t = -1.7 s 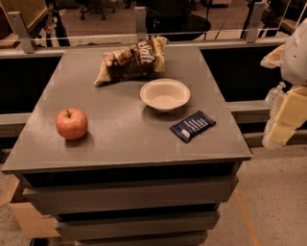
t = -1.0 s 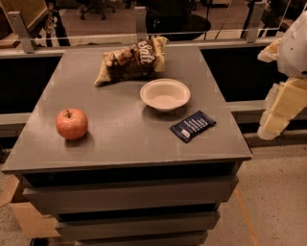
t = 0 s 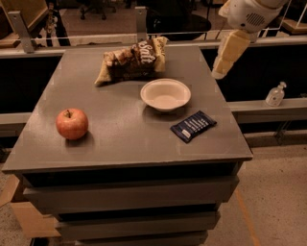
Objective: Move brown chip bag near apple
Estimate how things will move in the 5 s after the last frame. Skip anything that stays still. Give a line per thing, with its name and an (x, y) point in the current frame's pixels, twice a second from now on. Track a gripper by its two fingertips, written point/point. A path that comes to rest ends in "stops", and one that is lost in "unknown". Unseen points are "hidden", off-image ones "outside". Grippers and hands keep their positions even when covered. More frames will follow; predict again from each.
brown chip bag: (132, 62) (132, 62) (132, 62) (132, 62) (132, 62) (132, 62) (132, 62) (132, 62) (131, 61) (130, 59) (128, 53)
robot gripper: (217, 76)/(220, 13) (202, 70)/(208, 12) (190, 68)/(196, 13) (180, 69)/(185, 17) (170, 70)/(174, 21) (161, 70)/(165, 21) (154, 71)/(158, 23) (147, 70)/(150, 27) (141, 62)/(141, 37) (137, 52)/(137, 39) (132, 39)/(132, 32)

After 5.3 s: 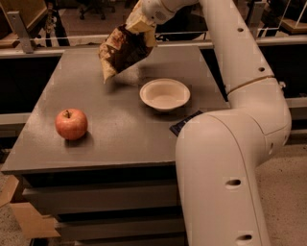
brown chip bag: (127, 48) (124, 48) (111, 47) (93, 45) (74, 43) (64, 62) (59, 67) (54, 73) (53, 83) (54, 91) (55, 97)
robot gripper: (128, 30)/(128, 24) (125, 30)/(125, 24) (112, 27)/(112, 21) (92, 22)/(92, 16) (73, 17)/(73, 11) (61, 36)/(61, 29) (56, 39)/(56, 33) (51, 46)/(51, 39) (51, 56)/(51, 49) (52, 64)/(52, 58) (53, 69)/(53, 62)

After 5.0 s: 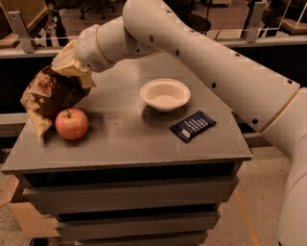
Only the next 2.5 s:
brown chip bag: (55, 97) (57, 97) (63, 100) stops
robot gripper: (53, 69)/(53, 62) (51, 72)/(52, 61) (48, 81)/(52, 55) (54, 87)/(60, 45) (60, 94)/(68, 35) (64, 98)/(73, 29)

